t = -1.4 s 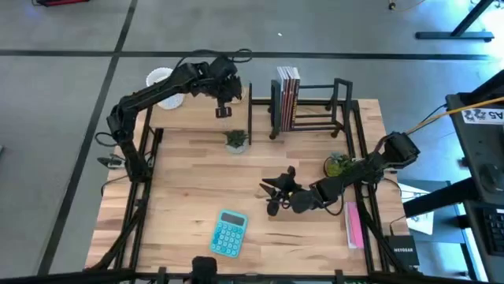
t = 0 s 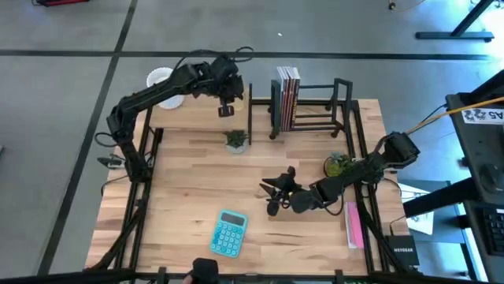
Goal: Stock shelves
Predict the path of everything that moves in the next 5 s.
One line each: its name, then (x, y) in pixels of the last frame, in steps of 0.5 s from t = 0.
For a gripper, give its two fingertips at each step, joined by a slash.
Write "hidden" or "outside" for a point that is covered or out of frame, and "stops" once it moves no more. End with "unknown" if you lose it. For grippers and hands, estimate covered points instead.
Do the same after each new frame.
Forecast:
turquoise calculator: (228, 234) (228, 234) (228, 234) (228, 234) (226, 237) (224, 244) (210, 228) (186, 185) (186, 179) (188, 178) (190, 177)
left gripper: (243, 99)/(233, 99) (223, 124)/(215, 122) (197, 197)/(192, 199) (197, 242)/(194, 247) (204, 251)/(201, 258) (206, 239)/(203, 247) (186, 223)/(186, 229) (178, 227)/(179, 233) (178, 227)/(179, 233) (183, 211)/(186, 217) (188, 194)/(194, 201)
right gripper: (261, 179)/(259, 184) (261, 183)/(259, 188) (256, 199)/(255, 207) (250, 205)/(248, 215) (237, 216)/(233, 227) (232, 223)/(228, 230) (220, 207)/(217, 212) (200, 168)/(196, 173) (200, 165)/(196, 170) (218, 178)/(212, 185) (236, 191)/(229, 201)

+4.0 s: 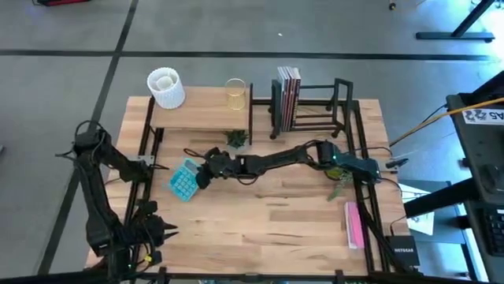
turquoise calculator: (186, 179) (188, 178) (190, 177) (190, 174) (183, 163) (180, 155) (173, 151) (171, 151) (171, 151) (171, 150) (172, 144)
left gripper: (178, 227)/(179, 233) (183, 211)/(186, 217) (188, 194)/(194, 201) (190, 178)/(199, 185) (181, 166)/(192, 171) (175, 158)/(187, 162) (167, 155)/(181, 156) (164, 155)/(180, 156) (162, 166)/(172, 168) (169, 163)/(174, 164) (170, 156)/(174, 157)
right gripper: (200, 165)/(196, 170) (218, 178)/(212, 185) (236, 191)/(229, 201) (250, 201)/(242, 214) (250, 201)/(241, 213) (250, 200)/(241, 212) (249, 203)/(240, 215) stops

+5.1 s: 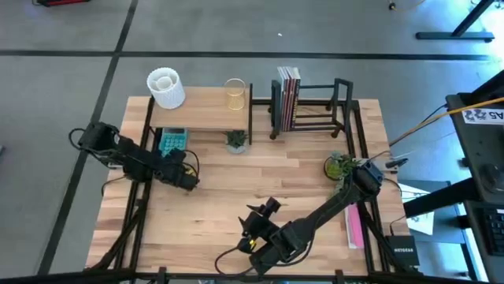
pink and white box: (354, 225) (354, 225) (354, 225) (354, 225) (354, 225) (353, 225) (335, 227) (301, 218) (261, 200) (221, 182) (208, 186)
left gripper: (170, 155)/(174, 155) (166, 162)/(170, 163) (185, 180)/(187, 181) (204, 198)/(205, 200) (212, 206)/(212, 208) (212, 206)/(212, 208) (212, 209)/(212, 211) (207, 212)/(207, 214) (199, 214)/(199, 216) (191, 215)/(191, 218) (193, 207)/(193, 209)
right gripper: (247, 205)/(238, 217) (254, 219)/(249, 232) (291, 218)/(296, 225) (329, 217)/(343, 217) (345, 218)/(362, 216) (346, 222)/(359, 220) (330, 227)/(340, 222) (296, 220)/(305, 213) (257, 203)/(266, 197) (219, 186)/(227, 180) (206, 192)/(215, 186)

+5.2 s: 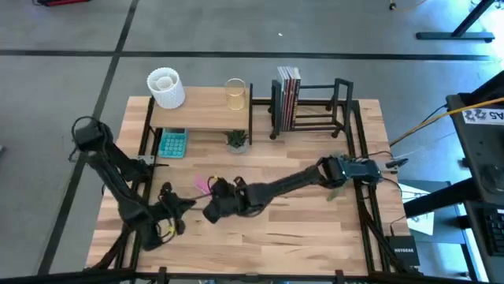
pink and white box: (210, 193) (208, 188) (204, 160) (207, 149) (206, 149) (205, 150) (203, 148) (200, 147) stops
left gripper: (196, 200)/(196, 203) (197, 173)/(198, 175) (179, 170)/(181, 172) (180, 191)/(181, 194) (182, 196)/(183, 199) (183, 198)/(184, 200) (184, 201)/(185, 203) (184, 203)/(184, 205) (186, 207)/(186, 209) (195, 208)/(195, 211) (217, 204)/(217, 207)
right gripper: (209, 200)/(217, 194) (207, 195)/(216, 190) (204, 169)/(213, 164) (205, 157)/(215, 153) (203, 158)/(217, 152) (204, 161)/(219, 155) (209, 161)/(217, 156) (207, 159)/(214, 154) (228, 179)/(235, 175) (279, 210)/(286, 206) (316, 208)/(325, 204)

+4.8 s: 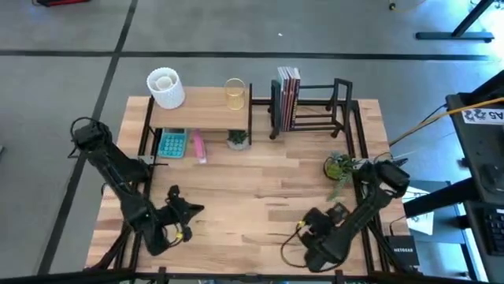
trailing plant in dark pot: (338, 168) (338, 168) (338, 168) (338, 168) (338, 168) (337, 167) (335, 164) (334, 158) (334, 156) (333, 159) (333, 162)
left gripper: (204, 206)/(204, 208) (236, 202)/(236, 204) (236, 209)/(236, 211) (235, 211)/(235, 214) (235, 211)/(235, 214) (235, 211)/(235, 214) (235, 211)/(235, 214) (238, 213)/(238, 215) (240, 215)/(240, 217) (239, 217)/(239, 220) (238, 219)/(238, 222)
right gripper: (310, 214)/(317, 210) (324, 199)/(336, 194) (328, 191)/(348, 186) (325, 187)/(348, 183) (327, 182)/(349, 178) (328, 177)/(348, 173) (324, 172)/(342, 173) (323, 160)/(340, 163) (325, 154)/(341, 157) (326, 156)/(342, 157) (328, 157)/(343, 158)

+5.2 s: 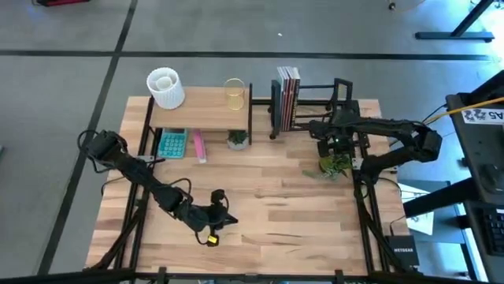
trailing plant in dark pot: (333, 163) (319, 181) (317, 189) (316, 188) (316, 188) (314, 187) (306, 188) (295, 190) (283, 188) (261, 172) (233, 149)
left gripper: (238, 220)/(238, 222) (238, 220)/(238, 222) (238, 220)/(238, 222) (255, 219)/(255, 222) (275, 198)/(274, 208) (290, 180)/(286, 195) (297, 178)/(293, 194) (296, 181)/(290, 199) (288, 180)/(280, 198) (266, 168)/(261, 185) (237, 150)/(237, 164)
right gripper: (328, 158)/(343, 158) (317, 171)/(330, 167) (311, 175)/(326, 170) (317, 185)/(331, 177) (315, 196)/(329, 182) (310, 198)/(325, 182) (302, 198)/(317, 181) (292, 200)/(305, 182) (280, 198)/(293, 180) (259, 183)/(271, 166) (232, 162)/(243, 145)

